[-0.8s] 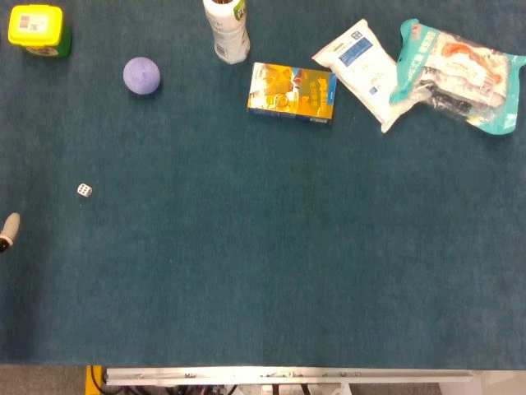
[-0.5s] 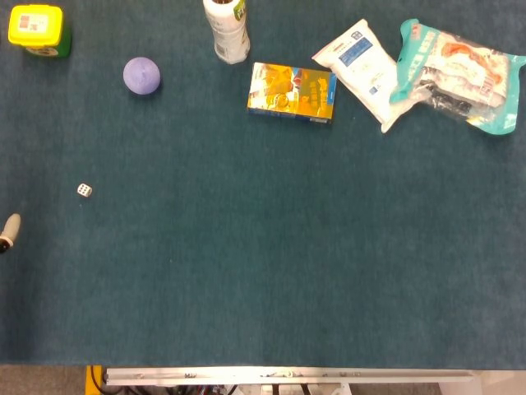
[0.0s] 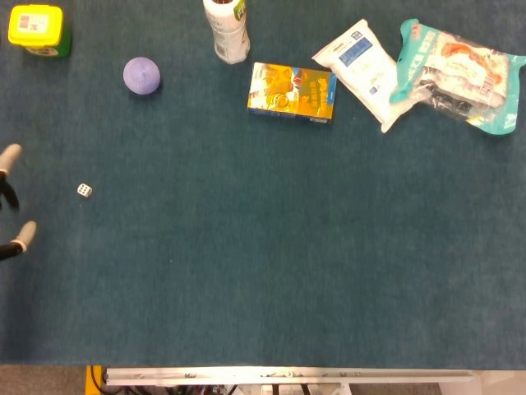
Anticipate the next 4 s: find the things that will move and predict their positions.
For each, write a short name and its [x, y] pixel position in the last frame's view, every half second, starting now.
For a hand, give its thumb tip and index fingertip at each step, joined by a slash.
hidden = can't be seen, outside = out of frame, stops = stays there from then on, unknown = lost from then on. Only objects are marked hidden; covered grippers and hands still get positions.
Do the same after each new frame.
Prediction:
small white die: [85, 190] [85, 190] [85, 190] [85, 189] [88, 184] [91, 179] [92, 175] [94, 167] [95, 164]
five-fingered robot hand: [32, 223]/[18, 146] [62, 231]/[79, 200] [65, 228]/[82, 202] [67, 224]/[84, 201] [69, 213]/[84, 191] [71, 210]/[86, 186] [72, 206]/[87, 182] [74, 194]/[88, 169] [49, 182]/[53, 139]

